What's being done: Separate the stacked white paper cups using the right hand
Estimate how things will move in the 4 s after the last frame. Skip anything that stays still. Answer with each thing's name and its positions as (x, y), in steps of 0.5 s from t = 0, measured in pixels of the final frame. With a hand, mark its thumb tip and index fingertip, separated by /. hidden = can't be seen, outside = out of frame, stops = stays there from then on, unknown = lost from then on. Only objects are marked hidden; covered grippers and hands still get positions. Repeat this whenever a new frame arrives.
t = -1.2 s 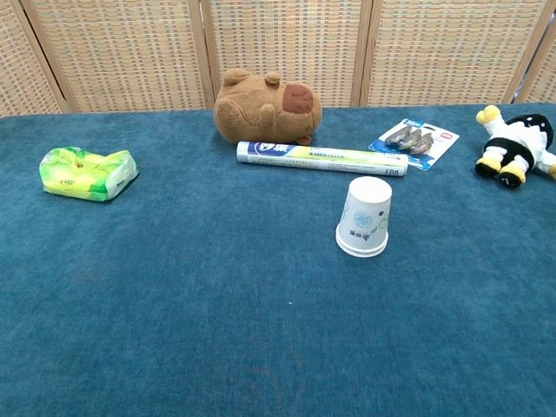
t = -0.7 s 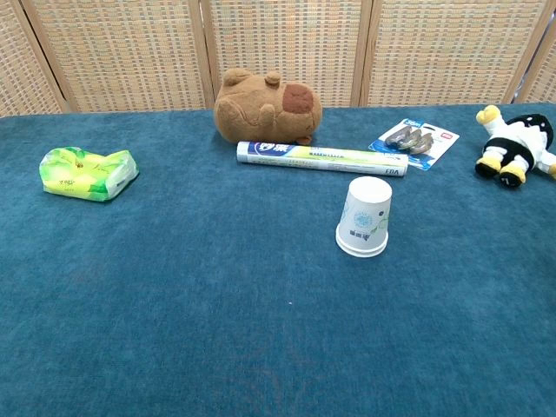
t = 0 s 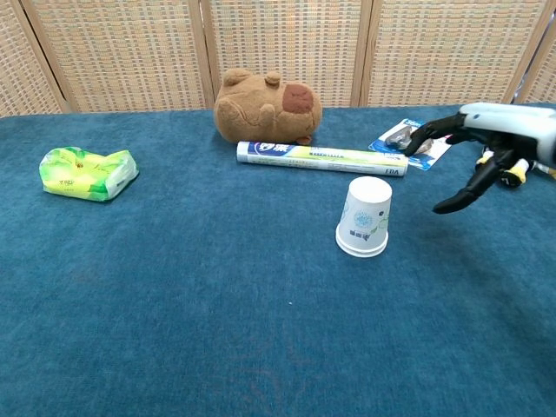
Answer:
white paper cup: (365, 215) (365, 215) (365, 215) (365, 217) (371, 206) (381, 185) (395, 162) (438, 136) (471, 184)
white paper cup: (364, 219) (364, 219) (364, 219) (364, 221) (370, 213) (380, 196) (384, 205) stops
right robot hand: (435, 209)/(407, 154) (390, 212)/(374, 171) (378, 209)/(367, 174) (377, 211)/(369, 178) (383, 202)/(374, 168) (395, 184)/(383, 148) (405, 158)/(396, 120) (452, 129)/(443, 92) (482, 177)/(476, 146)

